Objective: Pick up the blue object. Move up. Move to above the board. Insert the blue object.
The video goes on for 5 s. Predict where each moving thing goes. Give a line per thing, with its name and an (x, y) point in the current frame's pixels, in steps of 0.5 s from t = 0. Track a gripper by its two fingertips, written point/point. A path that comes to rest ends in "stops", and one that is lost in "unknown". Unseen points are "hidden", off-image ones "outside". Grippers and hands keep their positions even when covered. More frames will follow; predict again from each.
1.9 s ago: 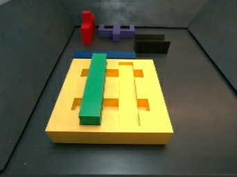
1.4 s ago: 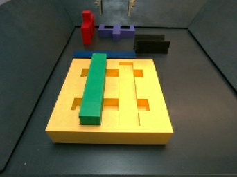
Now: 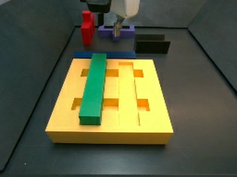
long blue bar: (104, 58) (104, 58) (104, 58) (104, 58) (104, 58) (104, 58) (105, 56) (105, 52) (104, 48) (104, 44) (103, 42)
robot gripper: (115, 30)/(117, 37) (111, 36)/(111, 45) (108, 42)/(107, 52) (106, 48)/(105, 58) (103, 54)/(102, 63) (101, 57)/(100, 65) (101, 57)/(100, 63) (101, 53)/(100, 59) (101, 48)/(100, 54) (101, 44)/(100, 50) (101, 41)/(100, 47)

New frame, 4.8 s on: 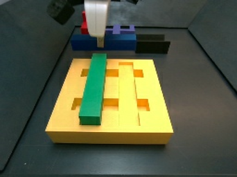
long blue bar: (103, 42) hidden hidden hidden hidden hidden hidden (111, 3) (115, 20) (122, 47) (127, 73)
robot gripper: (101, 41)/(100, 47) outside outside outside outside outside outside outside (105, 16)/(130, 16) (110, 43)/(134, 43) (115, 71)/(138, 71)

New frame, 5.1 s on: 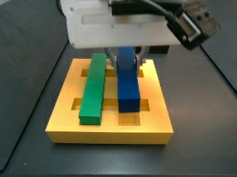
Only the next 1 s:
long blue bar: (128, 78) (129, 84) (130, 91)
robot gripper: (116, 76)/(138, 76) (117, 82)/(139, 82) (118, 88)/(140, 87)

